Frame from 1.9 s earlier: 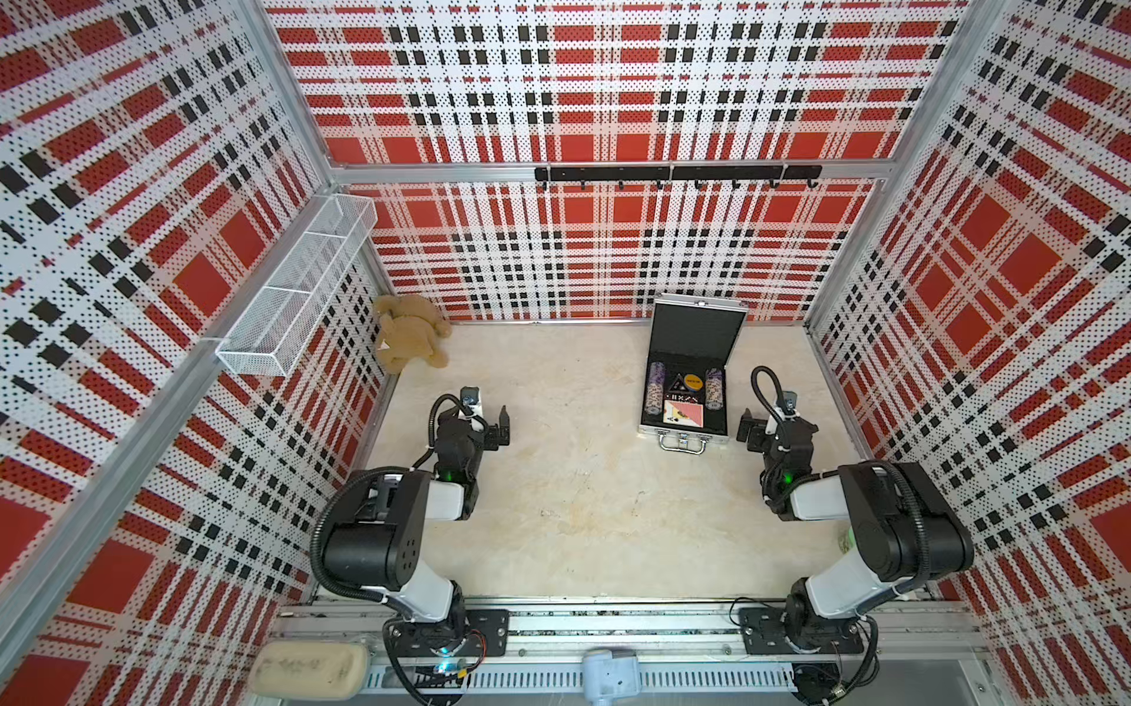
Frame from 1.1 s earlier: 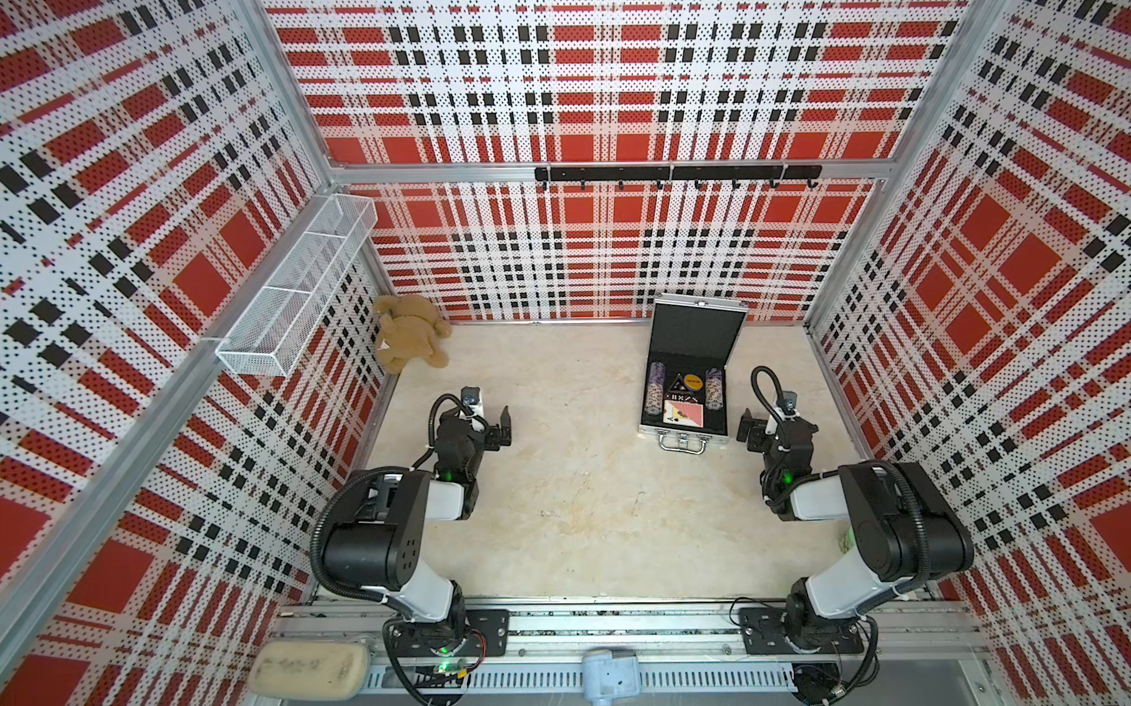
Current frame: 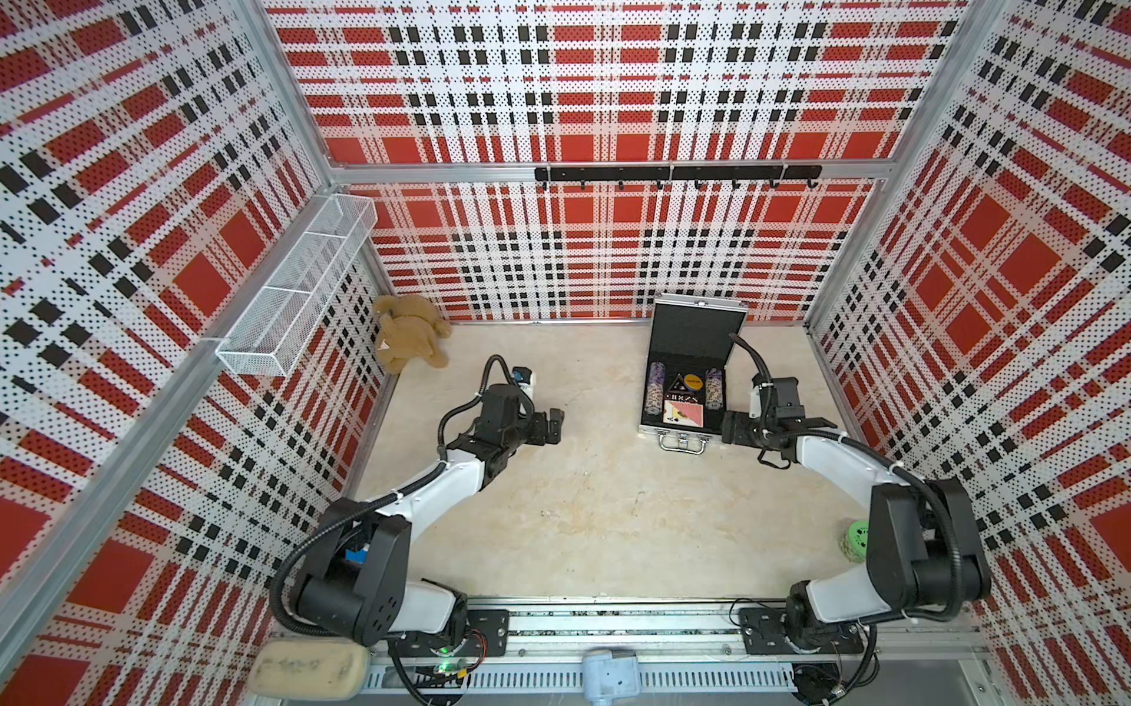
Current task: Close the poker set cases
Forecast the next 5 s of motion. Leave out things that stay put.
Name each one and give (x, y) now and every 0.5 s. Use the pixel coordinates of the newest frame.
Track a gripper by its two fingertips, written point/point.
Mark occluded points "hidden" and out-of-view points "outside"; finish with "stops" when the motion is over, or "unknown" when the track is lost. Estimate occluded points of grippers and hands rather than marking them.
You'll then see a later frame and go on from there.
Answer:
silver poker set case: (689, 374) (689, 374) (689, 374) (670, 385) (650, 397) (631, 408) (622, 426) (613, 436) stops
robot's left gripper: (522, 411)/(563, 414) (543, 412)/(582, 414) (547, 421)/(585, 423) (546, 428)/(584, 429) (537, 447)/(576, 447) (531, 464)/(571, 464) (521, 478)/(562, 476) (516, 481)/(558, 478) (511, 484)/(555, 480) (500, 475)/(537, 462) (502, 463)/(540, 452)
robot's right gripper: (722, 426)/(756, 431) (716, 419)/(740, 424) (720, 425)/(727, 427) (716, 429)/(720, 430) (695, 440)/(699, 440) (669, 459)/(672, 459) (660, 477)/(664, 477) (646, 497)/(672, 497) (669, 429)/(702, 435) (665, 346)/(688, 355) (653, 353)/(666, 360)

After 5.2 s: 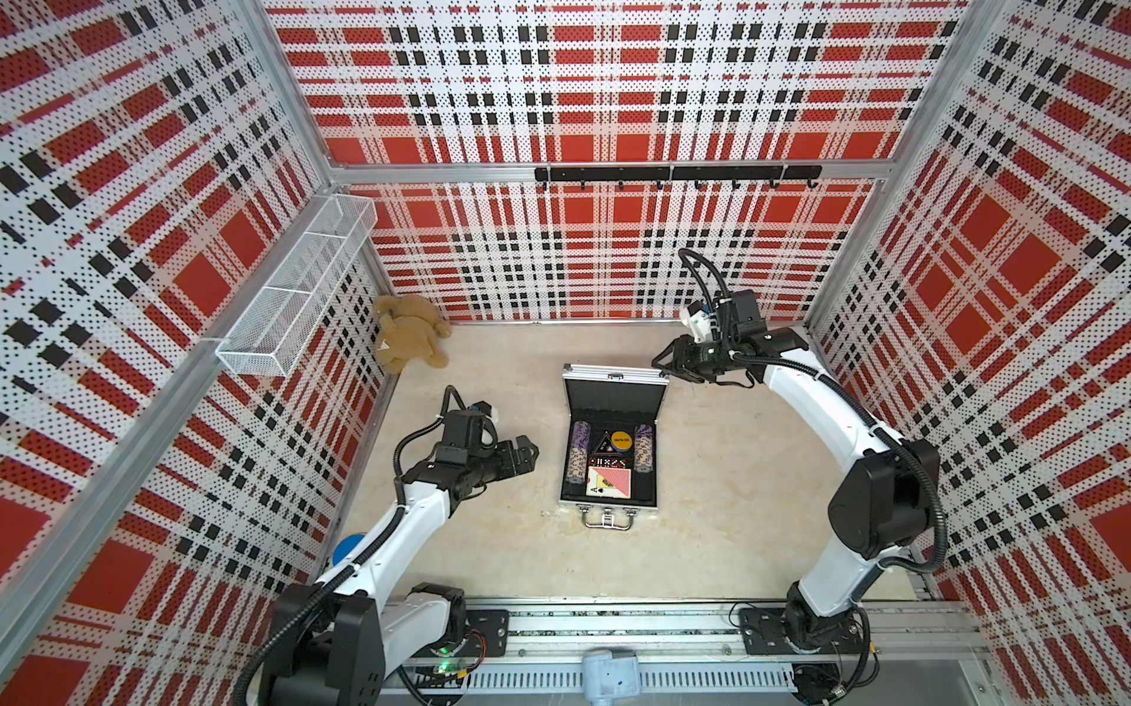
robot's left gripper: (498, 462)/(537, 451) (492, 460)/(532, 449) (545, 471)/(585, 471) (562, 486)/(600, 487) (576, 488)/(614, 490) (582, 490)/(622, 493) (560, 419)/(598, 421) (580, 416)/(612, 425) (578, 419)/(604, 427) stops
robot's right gripper: (651, 364)/(662, 369) (656, 418)/(677, 425) (650, 436)/(676, 444) (635, 433)/(656, 438) (627, 417)/(647, 420) (641, 419)/(665, 424) (649, 476)/(675, 486) (646, 510)/(671, 524) (640, 509)/(661, 523) (632, 503)/(649, 516) (632, 501)/(648, 514)

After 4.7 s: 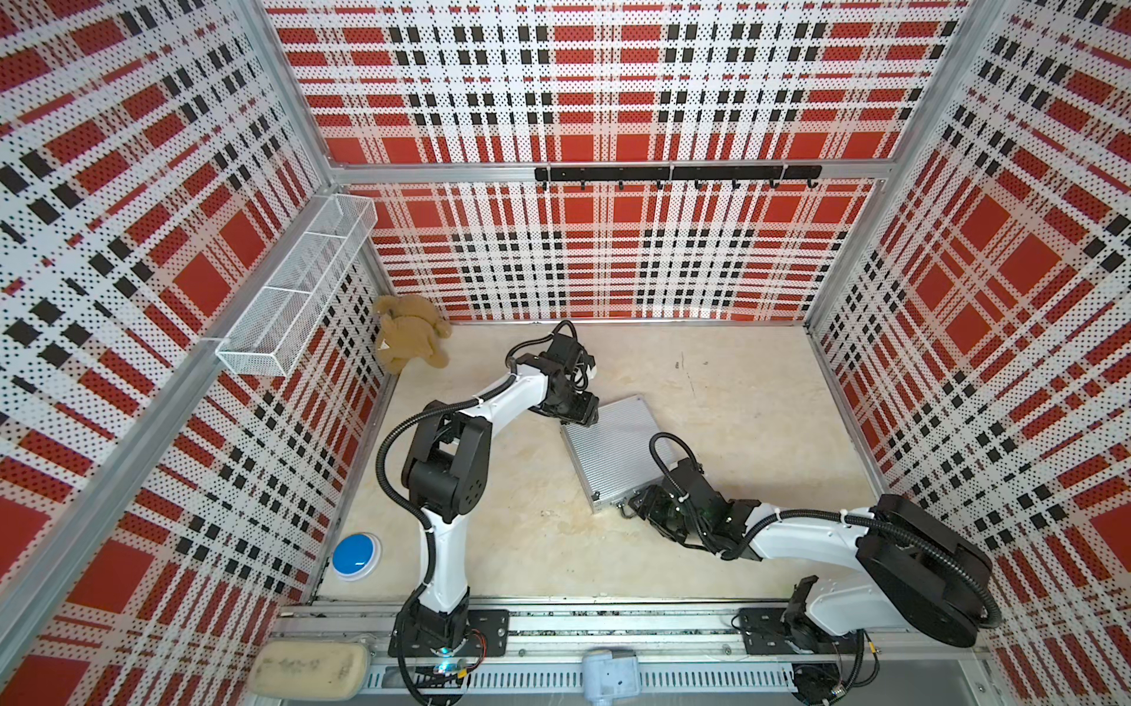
robot's right gripper: (630, 502)/(647, 515) (632, 500)/(648, 514) (633, 498)/(649, 511) (628, 488)/(644, 501) (622, 480)/(638, 492) (628, 479)/(643, 491) (643, 500)/(647, 503) (643, 505)/(643, 505) (640, 502)/(640, 503) (641, 502)/(641, 503) (650, 500)/(651, 500)

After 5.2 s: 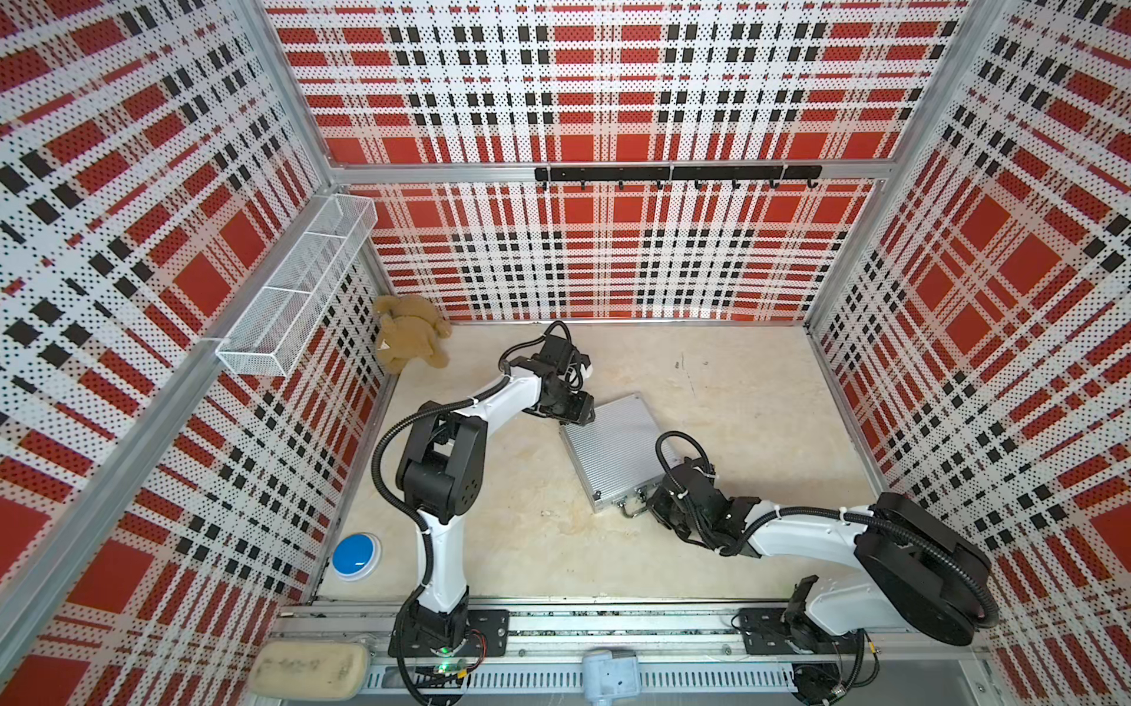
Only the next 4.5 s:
robot's left gripper: (573, 415)/(593, 420) (574, 415)/(593, 420) (569, 414)/(593, 420) (557, 411)/(590, 418) (513, 421)/(554, 422) (456, 431)/(499, 427) (450, 427)/(494, 427) (462, 415)/(505, 416) stops
robot's right gripper: (648, 501)/(649, 502) (645, 497)/(646, 497) (643, 492)/(648, 498) (659, 472)/(677, 486) (662, 420)/(699, 430) (703, 412)/(744, 410) (727, 413)/(770, 409) stops

